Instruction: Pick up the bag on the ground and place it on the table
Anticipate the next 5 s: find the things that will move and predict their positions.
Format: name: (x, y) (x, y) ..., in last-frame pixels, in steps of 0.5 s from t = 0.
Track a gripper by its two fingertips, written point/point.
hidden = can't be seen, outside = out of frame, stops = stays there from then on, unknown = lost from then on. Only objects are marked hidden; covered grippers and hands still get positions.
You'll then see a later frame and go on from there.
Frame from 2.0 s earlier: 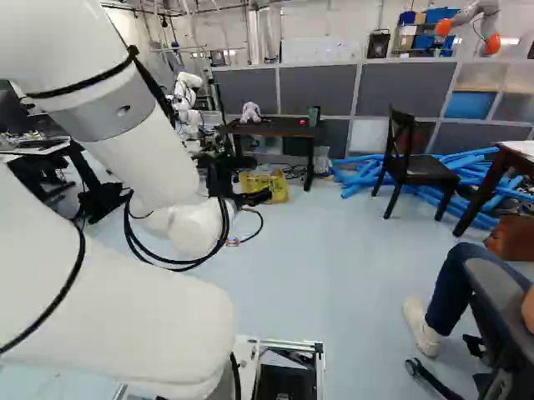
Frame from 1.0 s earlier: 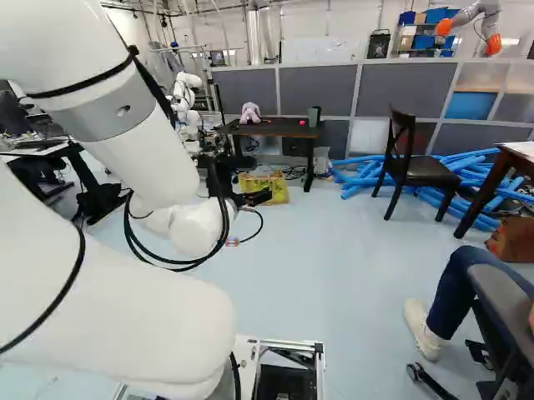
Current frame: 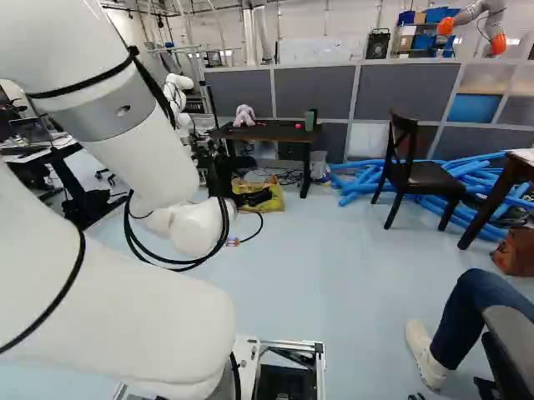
yellow lemon-print tote bag: (258, 195) (255, 201) (266, 210) (276, 219) (279, 229) (275, 241) (270, 257) (266, 271) (264, 280) stops

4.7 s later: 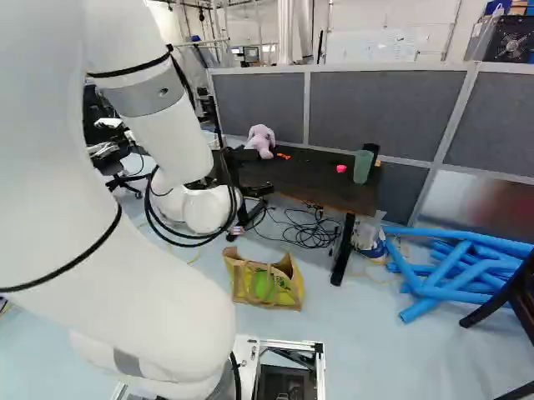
black two-finger gripper: (273, 188)/(259, 154) (272, 192)/(261, 158) (271, 197)/(264, 162) (272, 203)/(264, 169) (272, 209)/(264, 178) (270, 217)/(264, 189) (259, 228)/(265, 202) (246, 240)/(266, 215) (241, 253)/(265, 229) (245, 261)/(263, 237) (248, 265)/(261, 242)

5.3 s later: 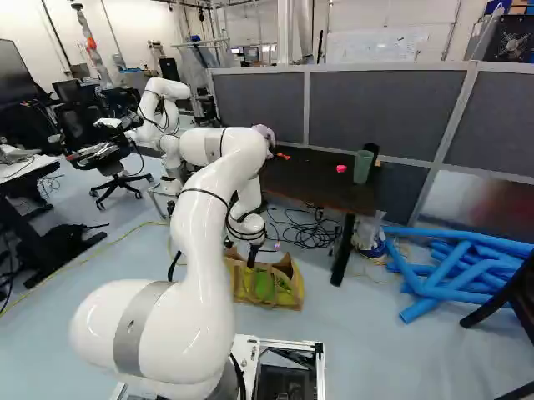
black two-finger gripper: (250, 267)/(260, 245) (251, 271)/(261, 248) (252, 274)/(262, 252) (253, 277)/(262, 255) (254, 278)/(261, 260) (257, 270)/(259, 267) (257, 269)/(259, 266) (257, 267)/(259, 264) (256, 266)/(259, 263) stops

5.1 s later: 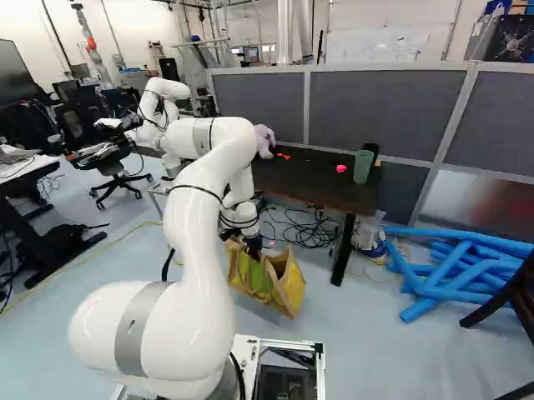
yellow lemon-print tote bag: (264, 277) (264, 277) (263, 276) (263, 274) (262, 273) (261, 270) (261, 267) (262, 263) (262, 260) (262, 255) (262, 251)
black two-finger gripper: (255, 262)/(258, 258) (254, 260)/(257, 257) (252, 259)/(255, 256) (250, 258)/(254, 254) (248, 256)/(252, 253) (248, 253)/(251, 249) (247, 249)/(250, 246) (247, 245)/(250, 241) (246, 240)/(250, 237) (246, 234)/(250, 231) (246, 228)/(250, 225)

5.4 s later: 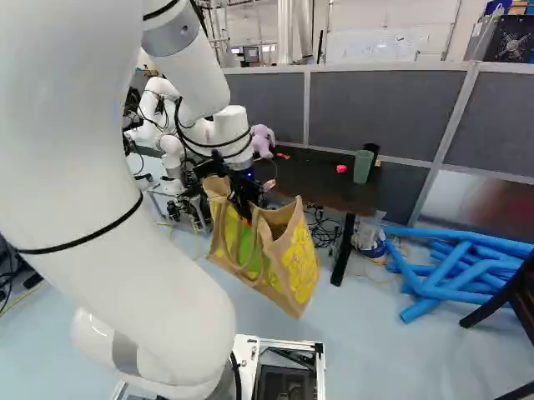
yellow lemon-print tote bag: (262, 247) (262, 242) (262, 238) (262, 231) (263, 223) (263, 213) stops
black two-finger gripper: (245, 223)/(249, 220) (244, 217)/(249, 213) (242, 210)/(247, 207) (241, 202)/(246, 199) (240, 193)/(245, 190) (238, 183)/(244, 180) stops

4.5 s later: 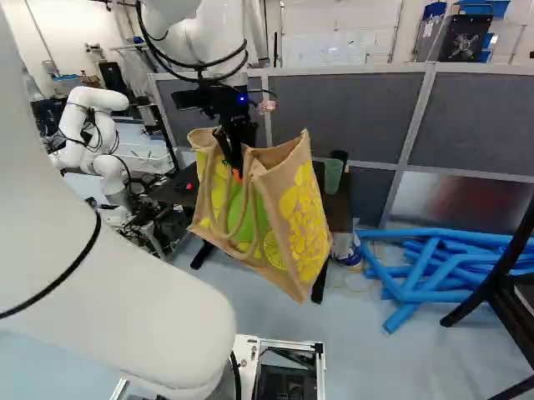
yellow lemon-print tote bag: (260, 210) (260, 210) (260, 210) (260, 210) (260, 210) (259, 209) (255, 204) (252, 199) (249, 196) (249, 199) (248, 200)
black two-finger gripper: (238, 180)/(244, 177) (238, 180)/(244, 177) (238, 180)/(244, 177) (238, 180)/(244, 177) (238, 180)/(244, 177) (239, 182)/(244, 178) (240, 184)/(244, 179) (241, 183)/(244, 178) (239, 182)/(242, 177) (241, 188)/(243, 183) (240, 191)/(242, 186)

